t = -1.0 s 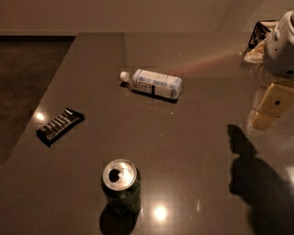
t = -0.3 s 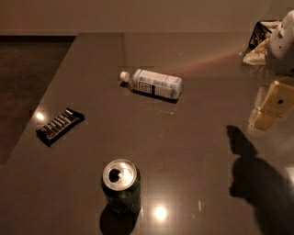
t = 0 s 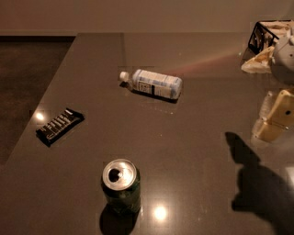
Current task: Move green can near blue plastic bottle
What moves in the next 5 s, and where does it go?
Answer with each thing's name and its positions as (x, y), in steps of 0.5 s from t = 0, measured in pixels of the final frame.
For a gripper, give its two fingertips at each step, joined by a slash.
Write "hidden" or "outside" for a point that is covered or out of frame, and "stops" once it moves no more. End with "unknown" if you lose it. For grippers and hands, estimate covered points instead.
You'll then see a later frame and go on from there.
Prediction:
green soda can: (121, 187) (121, 187) (121, 187) (121, 187) (121, 187) (121, 187) (121, 184) (124, 176) (136, 162) (162, 131) (179, 106)
robot gripper: (242, 68)/(257, 144) (223, 90)/(242, 177) (195, 115)/(215, 212) (172, 123)/(189, 221) (149, 132)/(163, 229) (131, 137)/(141, 233) (125, 148)/(129, 218) (126, 153)/(126, 196) (141, 137)/(137, 178) (167, 110)/(161, 143) (185, 89)/(177, 114)

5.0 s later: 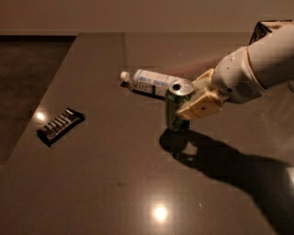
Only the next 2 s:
green soda can: (179, 106) (177, 97) (176, 94) stops
robot gripper: (185, 89)/(177, 114) (183, 83)/(174, 104) (181, 81)/(172, 100) (179, 81)/(170, 100) (177, 82)/(169, 101)

